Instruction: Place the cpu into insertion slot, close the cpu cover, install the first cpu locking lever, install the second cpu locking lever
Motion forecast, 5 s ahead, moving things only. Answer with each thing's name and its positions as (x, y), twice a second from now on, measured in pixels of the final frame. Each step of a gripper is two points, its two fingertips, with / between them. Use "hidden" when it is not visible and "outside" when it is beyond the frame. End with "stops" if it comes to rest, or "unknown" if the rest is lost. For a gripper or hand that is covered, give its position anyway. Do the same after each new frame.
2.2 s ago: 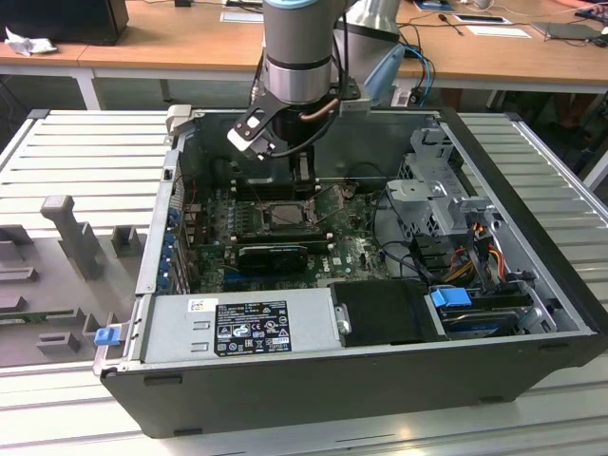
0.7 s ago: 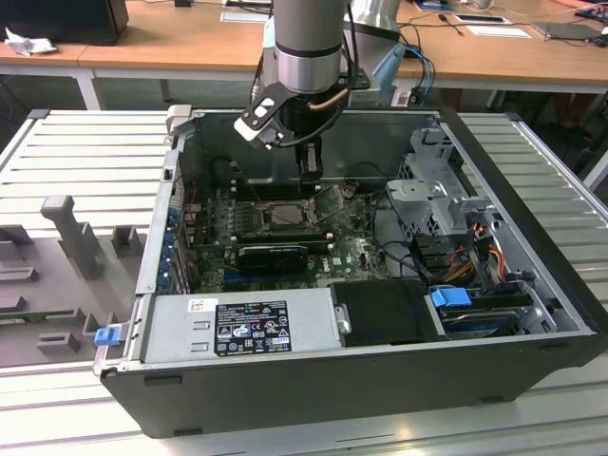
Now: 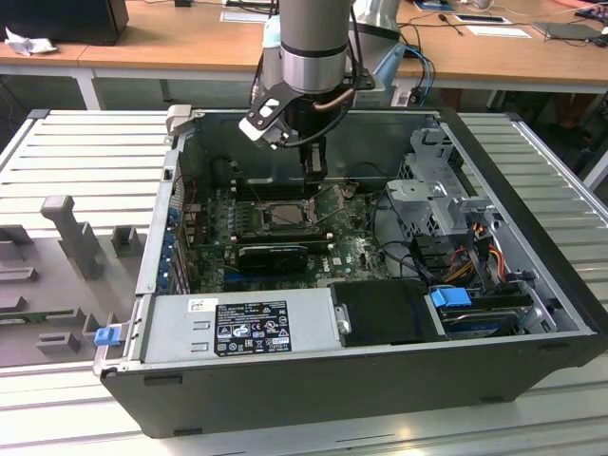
gripper: (311, 193)/(311, 193) (315, 193)/(315, 192) (324, 193)/(324, 192) (335, 192)/(335, 192) (340, 192)/(340, 192) (349, 192)/(349, 192) (356, 196)/(356, 196) (352, 200)/(352, 200) (347, 200)/(347, 200) (342, 200)/(342, 200) (340, 200)/(340, 200)

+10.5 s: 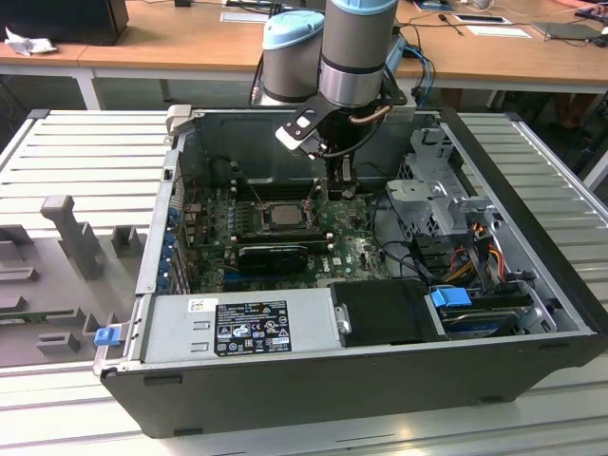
metal cpu socket cover: (315, 197) (314, 196) (313, 196) (312, 196) (311, 196) (311, 196) (310, 196) (309, 196) (309, 196) (297, 204) (286, 212)
gripper: (333, 200)/(333, 200) (330, 200)/(330, 200) (327, 201)/(327, 200) (326, 201)/(326, 200) (325, 201)/(325, 200) (324, 201)/(323, 200) (323, 201)/(323, 200) stops

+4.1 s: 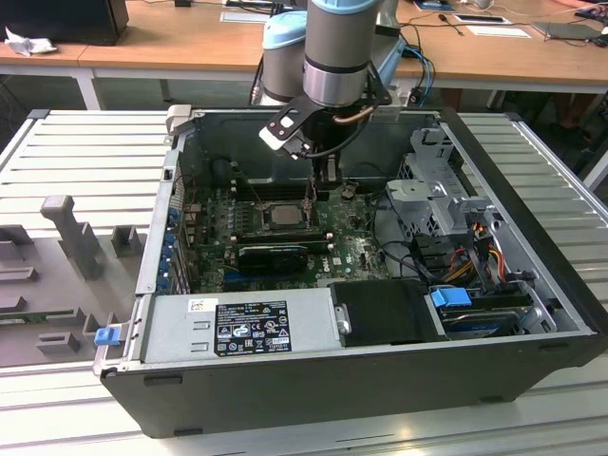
metal cpu socket cover: (309, 196) (294, 206) (286, 212) stops
gripper: (321, 201)/(321, 200) (320, 201)/(320, 200) (318, 201)/(317, 201) (314, 206)/(314, 206) (300, 207)/(300, 207) (291, 208)/(291, 208) (288, 208)/(288, 208) (287, 208)/(287, 207) (287, 207)/(287, 207) stops

